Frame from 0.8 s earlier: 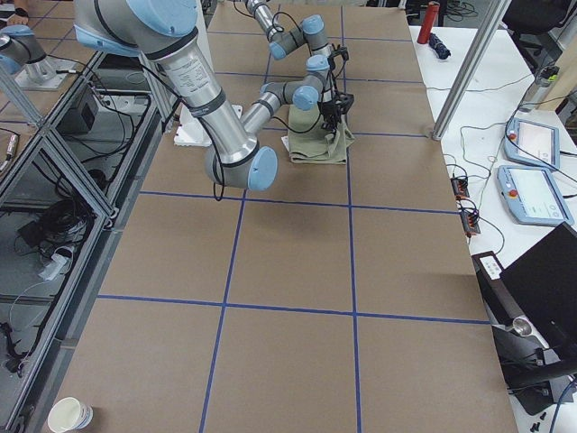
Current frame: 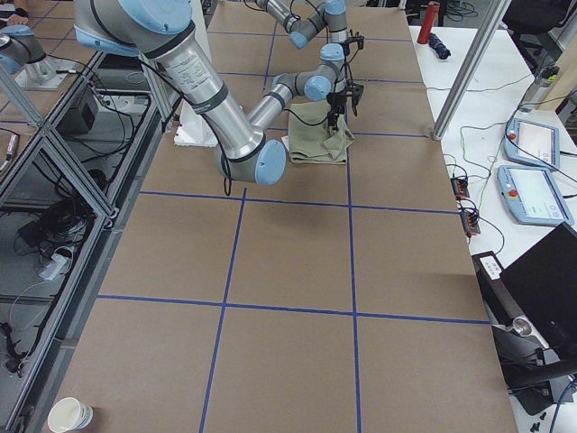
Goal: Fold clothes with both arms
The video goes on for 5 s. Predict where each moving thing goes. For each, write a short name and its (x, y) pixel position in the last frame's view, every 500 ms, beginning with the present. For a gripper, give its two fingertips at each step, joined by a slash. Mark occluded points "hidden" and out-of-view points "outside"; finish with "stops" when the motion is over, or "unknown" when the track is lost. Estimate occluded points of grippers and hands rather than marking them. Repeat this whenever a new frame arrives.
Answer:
robot's left gripper: (346, 80)/(344, 87) (347, 77)/(345, 83) (347, 76)/(345, 82) (346, 76)/(345, 82) (336, 88)/(335, 95) (327, 99)/(326, 108) (333, 100)/(333, 112) (347, 91)/(348, 103) (361, 64)/(359, 75) (369, 9)/(362, 22) outside
robot's right gripper: (341, 115)/(334, 130) (317, 119)/(314, 133) (333, 132)/(331, 145) (370, 148)/(370, 160) (386, 148)/(388, 161) (386, 146)/(388, 160) (386, 146)/(388, 160) (385, 146)/(387, 160) (385, 154)/(391, 170) (391, 198)/(406, 218) (354, 239)/(365, 265)

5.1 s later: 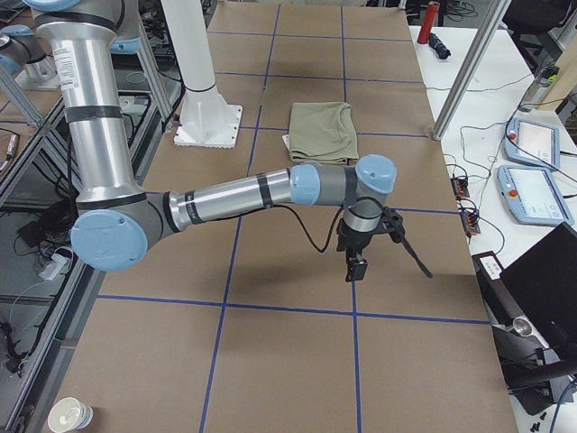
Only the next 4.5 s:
robot's right gripper: (340, 252)/(348, 280) (303, 269)/(306, 300) (298, 268)/(300, 299) (296, 267)/(300, 298) (291, 269)/(294, 300) stops

